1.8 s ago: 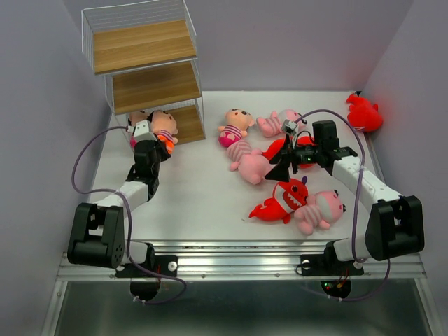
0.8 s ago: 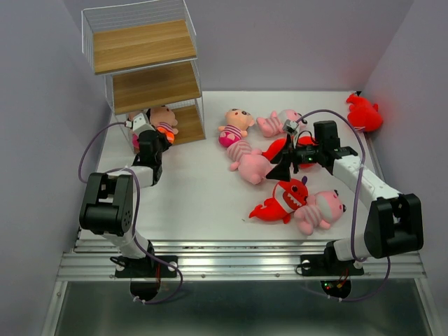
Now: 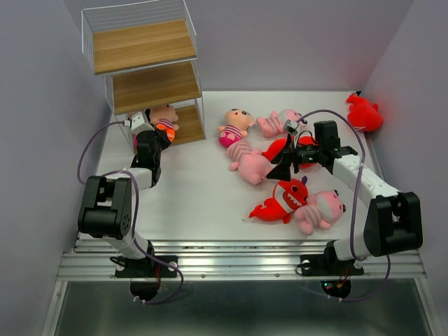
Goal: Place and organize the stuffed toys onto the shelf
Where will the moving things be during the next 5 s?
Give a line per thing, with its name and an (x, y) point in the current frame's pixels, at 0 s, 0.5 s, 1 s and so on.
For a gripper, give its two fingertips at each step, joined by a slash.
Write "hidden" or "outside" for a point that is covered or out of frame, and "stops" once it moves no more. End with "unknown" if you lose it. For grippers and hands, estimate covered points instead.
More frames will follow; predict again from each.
robot's left gripper: (162, 132)/(163, 131) (166, 130)/(168, 129) (166, 133)/(167, 132) (161, 137)/(163, 136) (160, 138)/(163, 135) (153, 144)/(170, 133) (150, 137)/(167, 126) (145, 148)/(163, 137) (127, 151)/(147, 141) (137, 162)/(157, 154) (155, 162)/(173, 158)
robot's right gripper: (266, 175)/(271, 162) (266, 175)/(270, 162) (266, 175)/(270, 162) (267, 175)/(271, 162) (268, 174)/(272, 161) (268, 174)/(272, 161) (268, 174)/(272, 161) (269, 175)/(273, 162) (243, 131)/(258, 128) (236, 115)/(254, 118) (242, 124)/(243, 124)

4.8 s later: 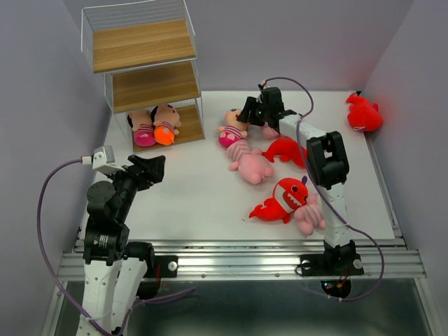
doll with pink shorts: (235, 127) (246, 122) (254, 123) (260, 141) (257, 141) (234, 144) (195, 151) (186, 143) (183, 126) (185, 118) (187, 115)
pink striped plush animal: (250, 162) (257, 171) stops
robot's left gripper: (144, 162)/(164, 155) (176, 165)/(191, 164) (224, 166)/(240, 166) (240, 155)/(254, 153) (254, 159)/(258, 158) (228, 161)/(228, 161) (188, 169)/(190, 169) (182, 159)/(184, 159) (180, 140)/(182, 140) (183, 131)/(185, 131) (185, 125)/(187, 124)
robot's right gripper: (239, 119)/(248, 121) (254, 116)/(254, 116) (263, 119)/(263, 119) (268, 129)/(268, 129) (269, 129)/(269, 129) (278, 138)/(284, 130) (285, 145)/(292, 136) (289, 145)/(296, 137) stops

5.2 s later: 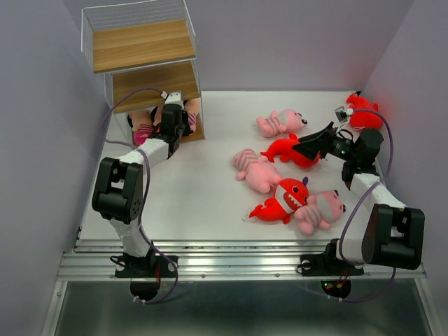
robot's left gripper: (186, 124)/(188, 124) (185, 121)/(187, 120) (185, 121)/(187, 120) (181, 121)/(190, 120) (180, 122)/(192, 120) (178, 122)/(194, 119) (177, 123)/(197, 119) (174, 125)/(195, 121) (168, 137)/(190, 136) (152, 128)/(175, 127) (169, 156)/(184, 154)
robot's right gripper: (293, 145)/(299, 139) (294, 145)/(300, 138) (294, 145)/(300, 138) (295, 144)/(300, 138) (296, 144)/(301, 138) (297, 144)/(302, 138) (297, 144)/(302, 138) (298, 143)/(303, 138) (297, 146)/(303, 139) (298, 147)/(308, 137) (298, 155)/(308, 145)

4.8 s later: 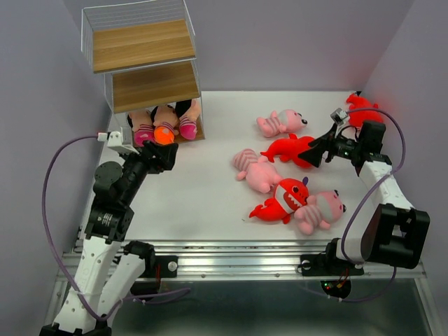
robot's left gripper: (158, 144)/(177, 143) (178, 153)/(193, 150) (181, 135)/(196, 131) (182, 127)/(197, 124) (182, 130)/(197, 127) (181, 129)/(197, 125) (181, 130)/(196, 125) (181, 131)/(197, 126) (179, 136)/(193, 131) (178, 134)/(191, 128) (184, 132)/(189, 130)
robot's right gripper: (298, 154)/(308, 143) (297, 157)/(307, 146) (297, 158)/(306, 147) (297, 159)/(305, 148) (297, 160)/(305, 149) (296, 161)/(305, 149) stops

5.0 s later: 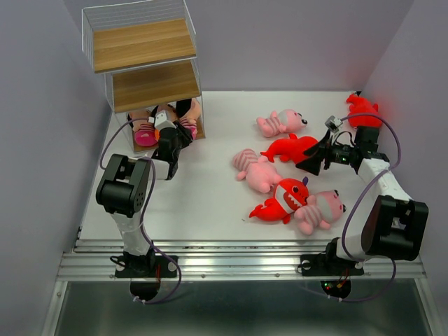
robot's left gripper: (184, 132)/(189, 130) (185, 129)/(186, 128) (186, 125)/(187, 124) (185, 128)/(186, 127) (182, 135)/(190, 127) (179, 128)/(189, 119) (176, 140)/(187, 133) (160, 139)/(180, 138) (149, 154)/(171, 154) (148, 161)/(170, 161) (174, 168)/(191, 170)
robot's right gripper: (296, 164)/(303, 152) (296, 164)/(303, 152) (296, 164)/(303, 152) (296, 164)/(303, 153) (296, 165)/(303, 153) (296, 165)/(303, 153) (296, 164)/(303, 152) (292, 160)/(300, 147) (282, 157)/(296, 142) (298, 156)/(313, 140) (312, 150)/(312, 149)

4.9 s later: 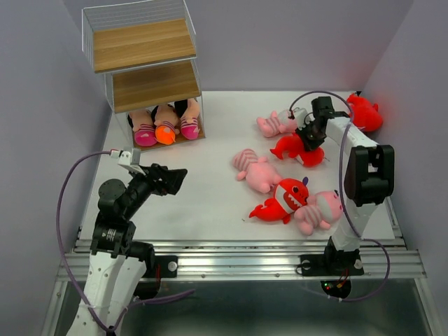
red plush shark: (299, 149) (290, 140) (270, 158) (262, 154) (254, 151) (247, 151) (247, 152) (248, 157) (252, 153) (254, 146) (251, 139)
robot's left gripper: (168, 166)/(186, 169) (203, 179)/(213, 177) (231, 169)/(241, 162) (252, 167)/(262, 161) (251, 165)/(251, 165) (238, 167)/(239, 168) (239, 166)/(240, 167) (256, 177)/(257, 178) (238, 166)/(260, 177) (224, 166)/(240, 172) (233, 174)/(248, 177)
robot's right gripper: (310, 150)/(311, 149) (296, 141)/(297, 140) (275, 159)/(276, 157) (274, 165)/(276, 163) (271, 174)/(283, 154) (262, 145)/(278, 136) (252, 146)/(264, 150) (252, 150)/(253, 151) (259, 143)/(259, 143) (261, 130)/(261, 130) (257, 121)/(257, 121)

